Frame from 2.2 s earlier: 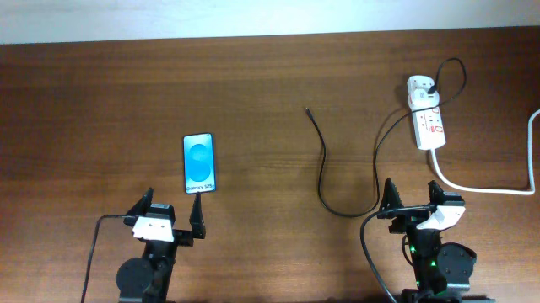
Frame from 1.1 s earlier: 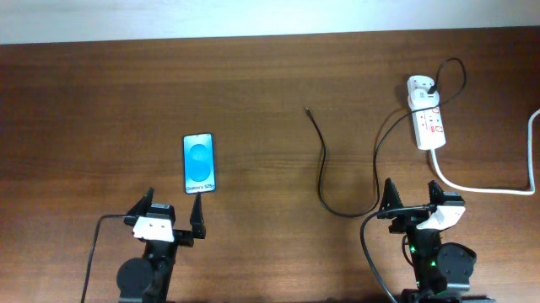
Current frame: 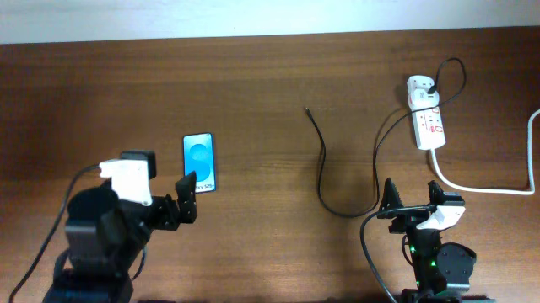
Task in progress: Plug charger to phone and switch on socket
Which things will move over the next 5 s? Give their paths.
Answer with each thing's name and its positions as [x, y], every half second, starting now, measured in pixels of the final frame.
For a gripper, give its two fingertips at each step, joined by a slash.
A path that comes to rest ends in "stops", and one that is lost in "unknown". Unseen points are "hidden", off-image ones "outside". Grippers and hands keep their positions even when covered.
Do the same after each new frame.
robot's left gripper: [146, 171]/[194, 174] [179, 171]/[219, 175] [183, 171]/[222, 175] [184, 176]/[222, 170] [191, 168]/[231, 162] [181, 160]/[219, 157] [183, 159]/[220, 158] [184, 159]/[221, 159] [179, 160]/[216, 162] [178, 163]/[214, 162] [181, 156]/[216, 158]

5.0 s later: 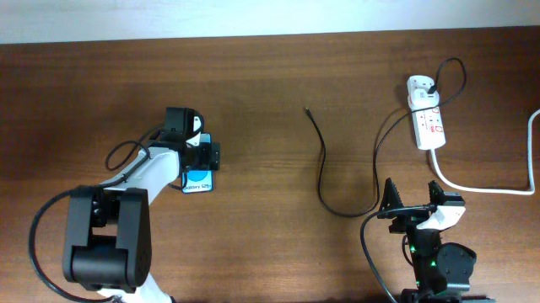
blue-screen smartphone: [197, 163] [195, 164] [200, 169] [205, 175] [214, 180] [225, 184] stops
robot's left gripper: [181, 156]/[216, 158] [184, 163]/[212, 164] [186, 171]/[214, 172] [186, 163]/[216, 156] [209, 194]/[234, 178] [216, 191]/[237, 167] stops
robot's right gripper: [389, 180]/[430, 182] [389, 180]/[430, 182] [389, 180]/[430, 182] [389, 180]/[430, 182] [389, 180]/[430, 182] [389, 180]/[430, 182] [359, 195]/[384, 187] [334, 239]/[343, 215] [341, 201]/[358, 189] [331, 199]/[354, 189] [299, 214]/[322, 204]

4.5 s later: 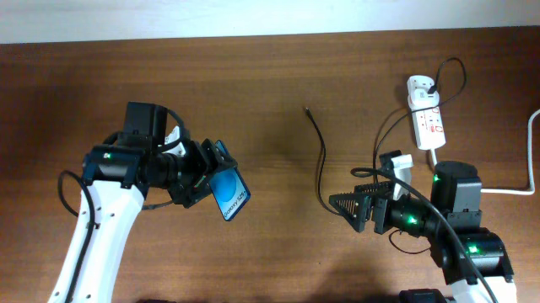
blue-screen smartphone: [224, 181] [224, 181] [224, 181] [218, 176] [207, 164] [204, 159] [206, 158] [217, 160] [227, 157] [228, 158] [231, 153]
robot's left gripper: [214, 188]/[235, 163] [214, 188]/[235, 163] [214, 188]/[235, 163] [208, 186]/[230, 162] [192, 169]/[214, 146] [188, 164]/[209, 139] [191, 166]/[208, 138] [204, 168]/[221, 140] [211, 165]/[228, 137] [211, 166]/[227, 138] [208, 171]/[232, 136]
robot's right gripper: [331, 199]/[354, 189] [296, 217]/[319, 206] [281, 217]/[311, 207] [274, 209]/[301, 200] [269, 201]/[295, 190] [242, 204]/[265, 184] [213, 176]/[236, 164] [215, 165]/[232, 158] [219, 164]/[228, 161] [225, 163]/[225, 163] [229, 159]/[229, 160]

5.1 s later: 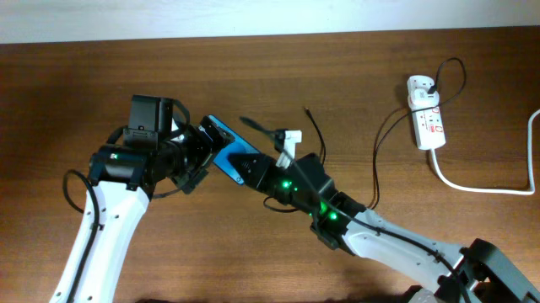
blue-screen smartphone: [231, 152] [240, 158] [236, 158] [232, 157] [228, 159] [225, 161] [224, 158] [225, 158] [225, 156] [224, 156] [218, 169]
robot's left gripper: [208, 170]/[233, 137] [206, 168]/[235, 139] [188, 179]/[221, 154] [214, 200]/[236, 170] [218, 191]/[227, 155] [208, 173]/[214, 144] [214, 159]/[217, 146] [219, 155]/[220, 151] [221, 153]/[222, 149] [224, 151]/[224, 151] [215, 162]/[215, 161]
robot's right gripper: [232, 157]/[232, 157] [244, 164]/[244, 164] [242, 168]/[242, 168] [241, 165]/[241, 166] [234, 166]/[234, 166] [229, 169]/[230, 169] [229, 166]/[229, 167] [232, 164]/[232, 164] [234, 161]/[234, 162] [235, 157]/[240, 167] [241, 158]/[260, 171]

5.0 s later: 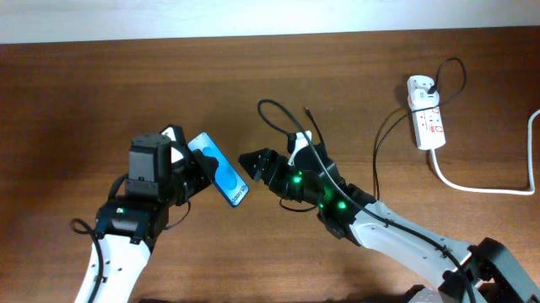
blue-screen smartphone: [218, 169] [213, 182] [211, 190] [211, 196] [209, 197] [205, 197] [203, 196] [202, 196] [202, 194] [201, 187] [201, 181]
robot's left gripper: [215, 162]/[215, 161] [212, 175]/[212, 175] [208, 188]/[209, 188] [209, 189]/[210, 189] [209, 189]/[210, 189] [203, 188]/[203, 188] [199, 188]/[200, 188] [199, 188]/[200, 188] [200, 187]/[200, 187] [205, 157]/[205, 157] [193, 173]/[193, 173]
robot's right gripper: [241, 158]/[260, 171] [269, 172]/[306, 171] [309, 210]/[349, 208] [296, 199]/[336, 193] [302, 176]/[343, 170] [302, 125]/[330, 119] [302, 119]/[322, 115] [314, 116]/[315, 116] [320, 137]/[320, 137] [305, 195]/[305, 195] [289, 206]/[289, 206]

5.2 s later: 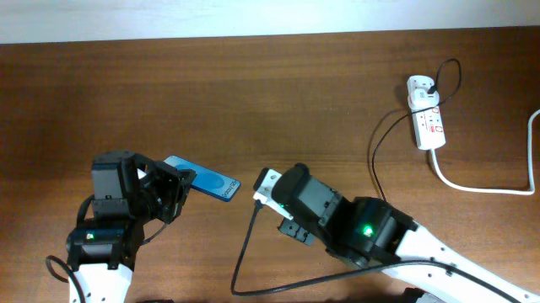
black charger cable: [374, 172] [369, 171] [366, 170] stops
robot's right gripper: [286, 199]/[286, 199] [268, 199]/[268, 199] [258, 208]/[258, 207] [253, 197]/[253, 197] [252, 205]/[252, 204] [253, 203]/[253, 203] [251, 206]/[251, 206] [253, 204]/[253, 204] [249, 205]/[249, 204] [254, 203]/[254, 202] [249, 199]/[249, 199]

